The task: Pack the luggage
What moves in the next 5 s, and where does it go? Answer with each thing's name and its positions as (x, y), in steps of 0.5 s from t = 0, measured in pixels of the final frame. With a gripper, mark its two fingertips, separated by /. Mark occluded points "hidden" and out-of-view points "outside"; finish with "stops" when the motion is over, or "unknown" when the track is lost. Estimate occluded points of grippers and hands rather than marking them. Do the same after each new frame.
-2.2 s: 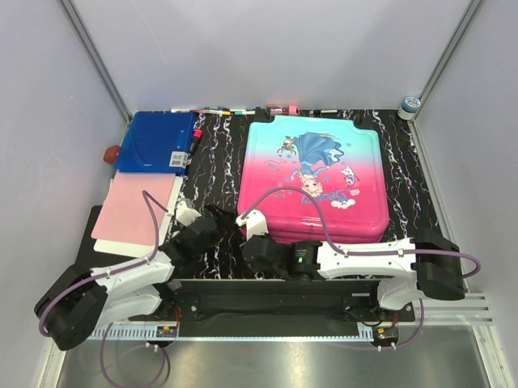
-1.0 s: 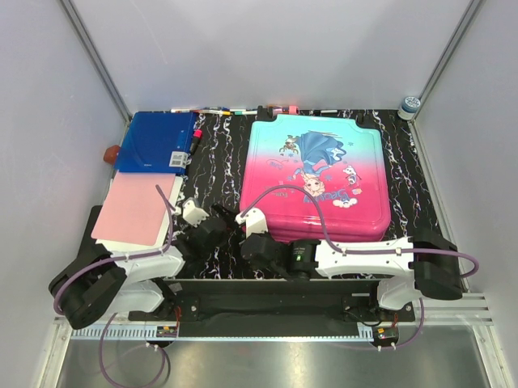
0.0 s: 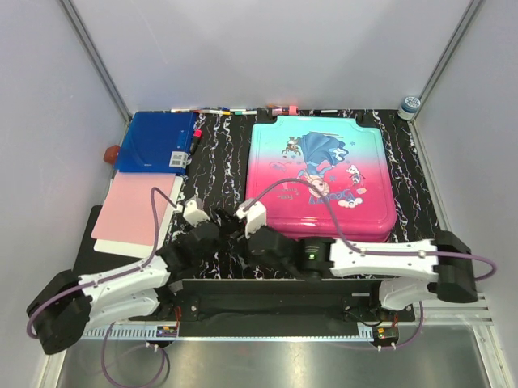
robot's left gripper: (220, 230)/(240, 220) (215, 228)/(236, 222) (216, 227)/(236, 222) (217, 221)/(236, 218) (222, 221)/(242, 219) (220, 216)/(242, 213) (222, 218)/(245, 218) (222, 226)/(244, 228) (223, 230)/(245, 231) (221, 215)/(243, 212) (207, 180)/(229, 171)
robot's right gripper: (233, 249)/(246, 239) (261, 255)/(278, 241) (277, 266)/(294, 254) (279, 267)/(297, 256) (281, 266)/(300, 257) (281, 266)/(299, 257) (281, 265)/(300, 257) (285, 263)/(304, 255) (287, 259)/(306, 252) (287, 250)/(304, 245) (279, 253)/(300, 240)

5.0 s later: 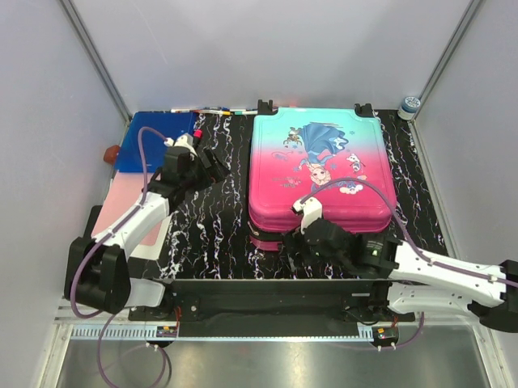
pink and teal suitcase: (321, 179) (321, 179) (321, 179) (319, 178) (318, 176) (326, 175) (329, 175) (329, 175) (329, 175) (328, 173) (317, 162)
robot's left gripper: (207, 181)/(229, 172) (199, 172)/(222, 161) (211, 178)/(234, 172) (220, 189)/(244, 185) (215, 215)/(240, 209) (251, 229)/(276, 228) (237, 199)/(261, 197) (193, 158)/(214, 148) (213, 156)/(232, 146) (244, 162)/(258, 152) (241, 173)/(252, 162)
robot's right gripper: (281, 254)/(302, 242) (320, 138)/(352, 142) (408, 153)/(424, 175) (370, 155)/(388, 170) (342, 132)/(362, 141) (391, 131)/(414, 145) (389, 165)/(413, 184) (407, 191)/(425, 216) (388, 209)/(403, 235) (387, 207)/(400, 232) (382, 174)/(395, 192)

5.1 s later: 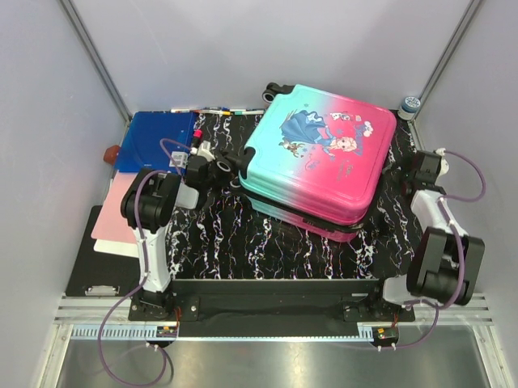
pink and teal suitcase: (316, 161) (313, 158) (310, 155) (312, 152) (321, 150) (329, 148) stops
robot's left gripper: (241, 174)/(252, 163) (234, 185)/(247, 173) (231, 190)/(250, 182) (244, 194)/(262, 188) (269, 183)/(285, 184) (257, 177)/(277, 184) (270, 173)/(289, 189) (287, 185)/(303, 204) (293, 192)/(309, 210) (300, 199)/(308, 208) (303, 190)/(311, 200)
robot's right gripper: (381, 171)/(395, 189) (368, 152)/(382, 166) (375, 161)/(390, 175) (381, 181)/(399, 198) (363, 192)/(381, 207) (372, 174)/(392, 189) (371, 175)/(392, 190) (371, 175)/(392, 190) (372, 175)/(393, 190) (377, 178)/(399, 193) (380, 169)/(403, 185)

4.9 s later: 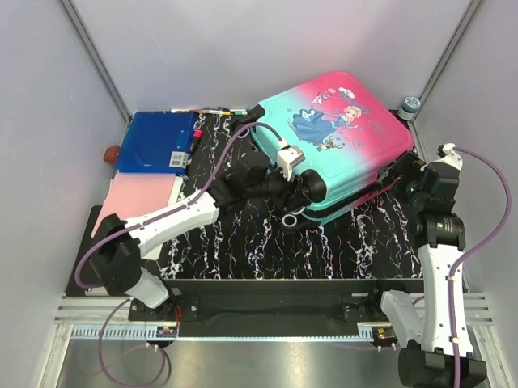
robot's left gripper: (302, 193)/(311, 202) (301, 197)/(309, 204) (304, 198)/(311, 204) (296, 195)/(303, 200) (294, 193)/(301, 197) (289, 191)/(295, 193) (290, 191)/(295, 193) (284, 187)/(290, 189) (284, 181)/(289, 182) (289, 180)/(293, 180) (296, 185)/(299, 184)
robot's right gripper: (380, 169)/(403, 185) (380, 169)/(403, 185) (380, 173)/(402, 190) (421, 162)/(440, 185) (409, 166)/(424, 186) (401, 167)/(415, 186) (399, 168)/(410, 184) (419, 156)/(431, 173) (414, 165)/(427, 182) (407, 175)/(420, 192) (408, 176)/(420, 195)

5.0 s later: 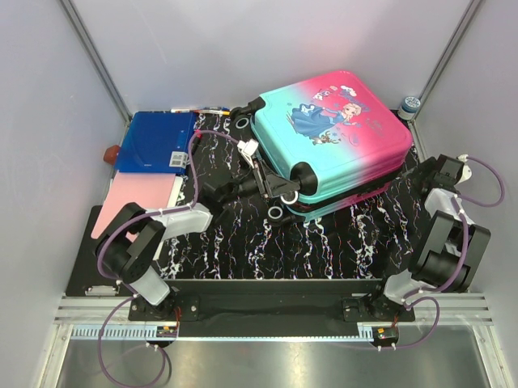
pink and teal suitcase: (326, 144) (323, 145) (322, 145) (320, 145) (318, 144) (314, 143) (303, 143) (290, 144) stops
robot's left gripper: (296, 185)/(299, 184) (286, 183)/(289, 182) (284, 183)/(288, 184) (281, 184)/(285, 183) (275, 179)/(279, 178) (267, 171)/(272, 171) (248, 169)/(254, 169) (222, 163)/(228, 163) (223, 169)/(228, 169) stops
robot's right gripper: (407, 176)/(420, 194) (405, 179)/(419, 198) (402, 172)/(414, 190) (409, 170)/(423, 189) (404, 163)/(413, 179) (386, 160)/(396, 174) (372, 164)/(384, 177) (353, 168)/(368, 179) (354, 181)/(373, 192) (354, 194)/(371, 202) (349, 192)/(369, 191)

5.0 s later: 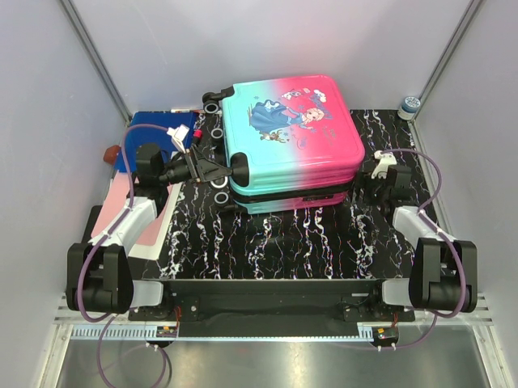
robot's right gripper: (349, 192)/(369, 191) (344, 192)/(363, 184) (345, 190)/(360, 179) (348, 176)/(359, 167) (380, 152)/(397, 152) (370, 147)/(377, 162) (366, 173)/(365, 190) (358, 163)/(356, 181) (353, 166)/(351, 177) (353, 171)/(353, 171) (354, 180)/(354, 180)

